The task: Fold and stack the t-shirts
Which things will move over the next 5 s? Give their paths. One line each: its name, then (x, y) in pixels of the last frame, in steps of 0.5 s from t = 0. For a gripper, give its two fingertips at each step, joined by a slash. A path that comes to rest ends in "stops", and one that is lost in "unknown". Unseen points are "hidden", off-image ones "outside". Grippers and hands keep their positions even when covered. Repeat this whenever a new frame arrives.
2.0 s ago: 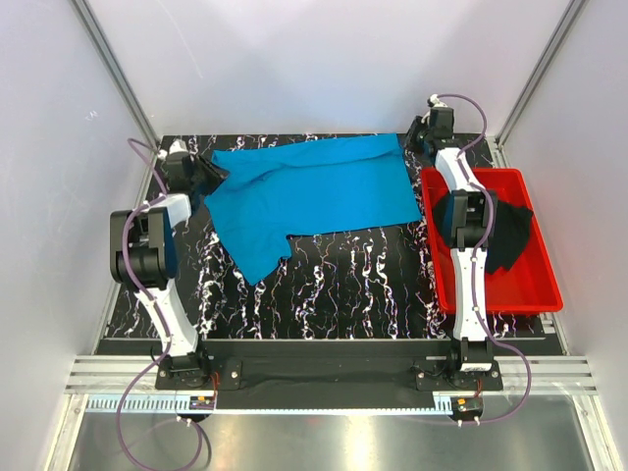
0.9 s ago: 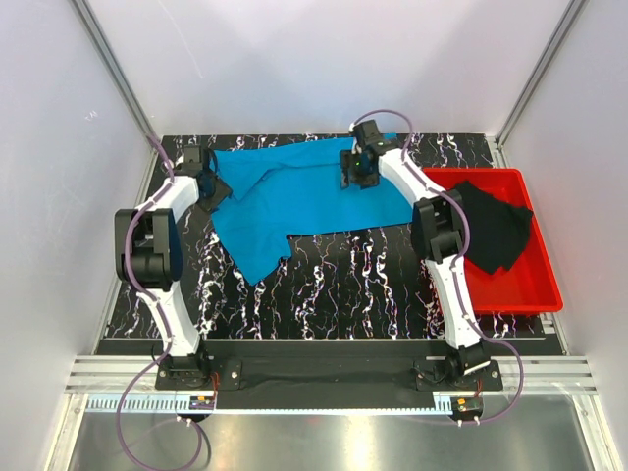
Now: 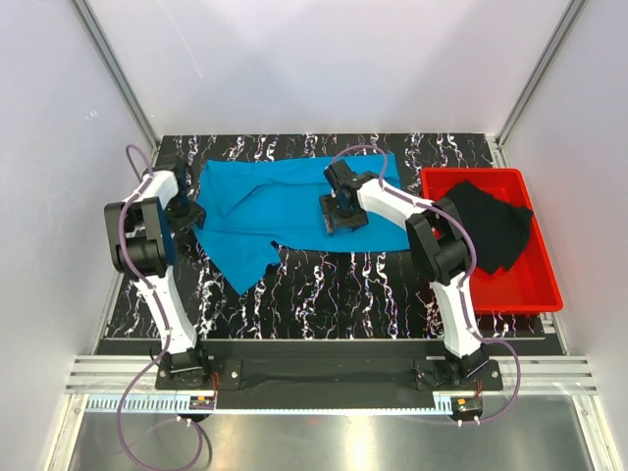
blue t-shirt: (292, 212) (285, 228) stops
robot's left gripper: (186, 241)/(198, 230) (177, 243)/(193, 233) (244, 186)/(247, 185) (249, 205)/(253, 205) (239, 205)/(249, 204) (239, 202)/(247, 202) (239, 203)/(245, 203) (243, 205)/(243, 205) (243, 207)/(243, 207) (245, 205)/(245, 205) (242, 201)/(243, 201)
robot's right gripper: (333, 235)/(352, 231) (332, 233)/(356, 227) (349, 194)/(371, 193) (353, 204)/(375, 205) stops

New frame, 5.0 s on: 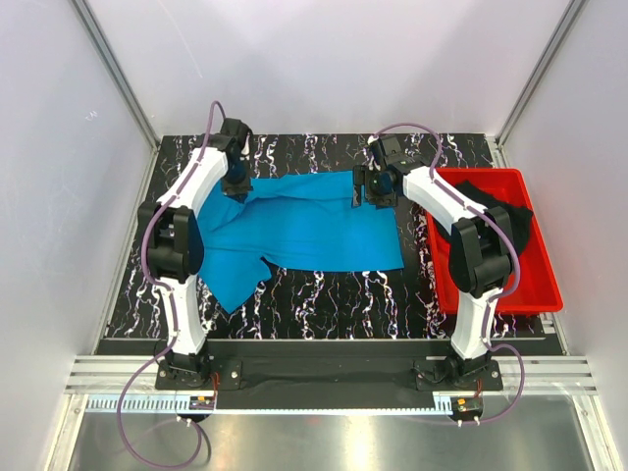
robot's left gripper: (242, 201)/(243, 201) (242, 209)/(253, 209) (194, 166)/(206, 161) (192, 178)/(204, 170) (201, 183)/(210, 175) (201, 175)/(202, 174) (196, 175)/(205, 163) (188, 186)/(200, 174) (206, 222)/(219, 213) (211, 225)/(223, 217) (215, 220)/(226, 212)
robot's right gripper: (354, 207)/(375, 207) (356, 199)/(378, 200) (381, 171)/(402, 174) (380, 172)/(400, 176) (378, 168)/(394, 173) (382, 169)/(382, 169) (384, 159)/(394, 163) (380, 161)/(399, 169) (348, 211)/(354, 212) stops

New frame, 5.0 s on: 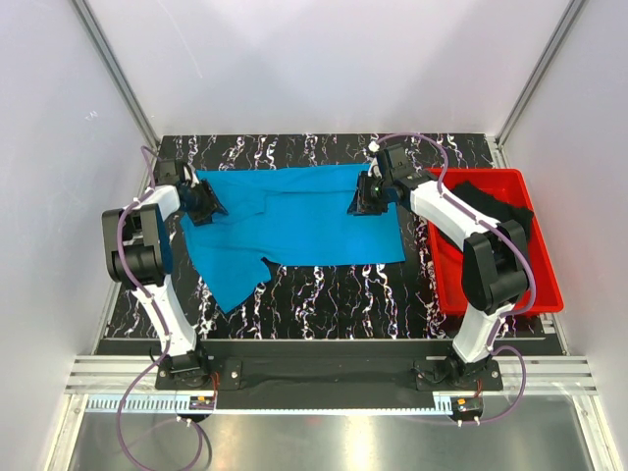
robot's left gripper: (215, 220)/(226, 212) (227, 221)/(236, 212) (201, 211)/(211, 200) (210, 199)/(217, 192) (210, 209)/(217, 202) (213, 215)/(219, 208) (213, 216)/(219, 209) (213, 216)/(219, 209) (213, 216)/(219, 209) (211, 217)/(218, 210) (206, 218)/(217, 207)
robot's right gripper: (349, 212)/(354, 213) (349, 213)/(353, 213) (349, 214)/(353, 215) (293, 199)/(303, 202) (262, 199)/(267, 201) (259, 204)/(264, 206) (259, 208)/(265, 211) (260, 208)/(267, 211) (263, 210)/(263, 210) (263, 214)/(263, 214) (268, 213)/(274, 216)

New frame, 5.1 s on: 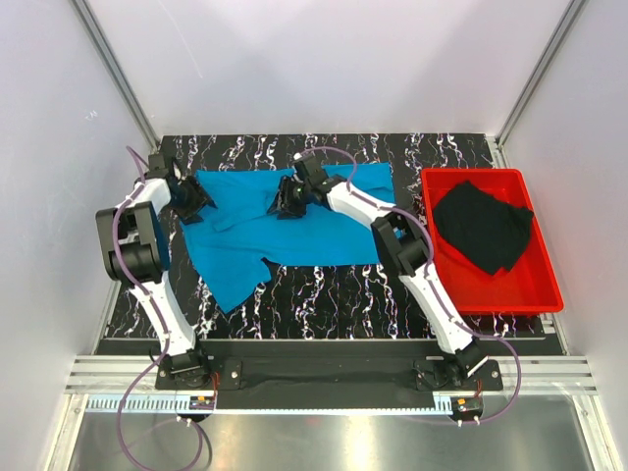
blue t-shirt: (286, 224) (286, 224) (286, 223) (286, 223) (286, 223) (288, 221) (290, 219) (293, 213) (292, 208) (291, 203) (290, 199)
robot's left gripper: (202, 219)/(215, 207) (205, 253)/(217, 242) (215, 303)/(229, 291) (220, 309)/(226, 304) (223, 289)/(223, 289) (221, 275)/(221, 275) (221, 258)/(221, 258) (234, 201)/(234, 201) (222, 172)/(222, 172) (219, 165)/(219, 165) (210, 162)/(210, 162)
robot's right gripper: (269, 214)/(278, 217) (317, 225)/(338, 225) (351, 263)/(374, 262) (378, 256)/(400, 258) (389, 260)/(409, 263) (390, 257)/(404, 260) (397, 259)/(397, 259) (385, 232)/(385, 232) (390, 215)/(390, 215) (388, 203)/(388, 203) (390, 201)/(390, 201)

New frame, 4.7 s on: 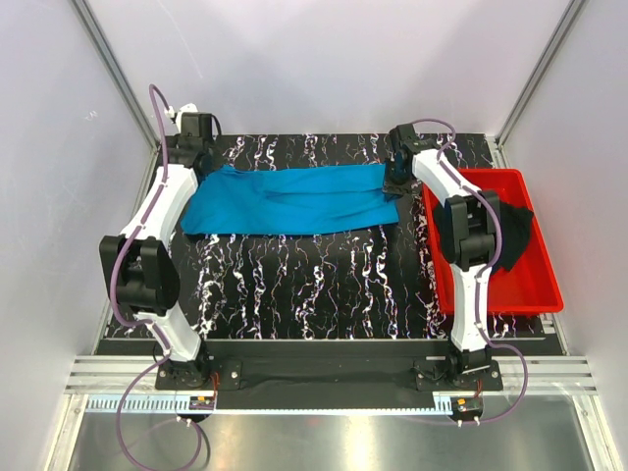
robot's left gripper: (214, 162)/(214, 162) (208, 159)/(208, 159) (208, 161)/(208, 161) (208, 161)/(208, 161) (207, 162)/(207, 162) (208, 159)/(208, 159) (210, 158)/(210, 158) (198, 153)/(211, 144) (183, 191)/(203, 175) (189, 249)/(203, 226) (191, 251)/(201, 228)
robot's right gripper: (387, 200)/(387, 200) (390, 196)/(390, 196) (386, 197)/(387, 197) (379, 189)/(396, 192) (382, 189)/(383, 189) (378, 193)/(378, 193) (379, 188)/(381, 188) (382, 183)/(388, 185) (377, 208)/(393, 214) (379, 218)/(400, 225) (381, 213)/(400, 220)

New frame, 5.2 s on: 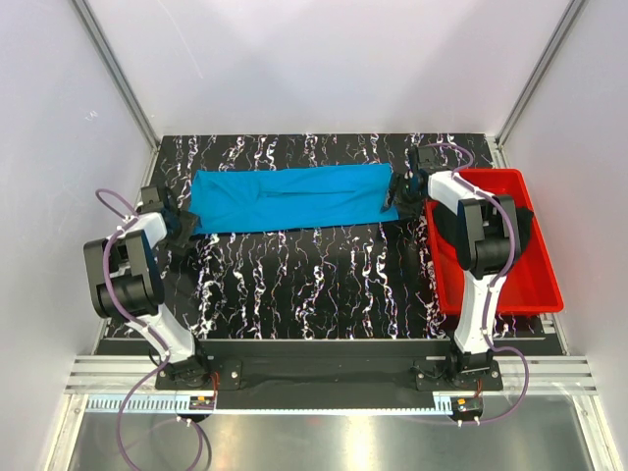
blue t-shirt: (290, 199) (290, 199) (292, 213) (285, 234) stops
robot's left gripper: (190, 246)/(198, 227) (191, 231)/(193, 228) (210, 191)/(210, 190) (196, 164)/(204, 158) (220, 188)/(231, 180) (243, 201)/(254, 196) (259, 187)/(270, 182) (260, 183)/(276, 176) (240, 182)/(261, 175) (251, 302)/(270, 294) (261, 315)/(273, 305)
robot's right gripper: (383, 212)/(399, 218) (390, 217)/(390, 217) (365, 266)/(365, 266) (301, 303)/(312, 303) (341, 251)/(362, 250) (358, 270)/(375, 272) (359, 295)/(359, 295) (335, 290)/(348, 293) (323, 227)/(341, 228) (343, 305)/(360, 306) (338, 308)/(355, 310)

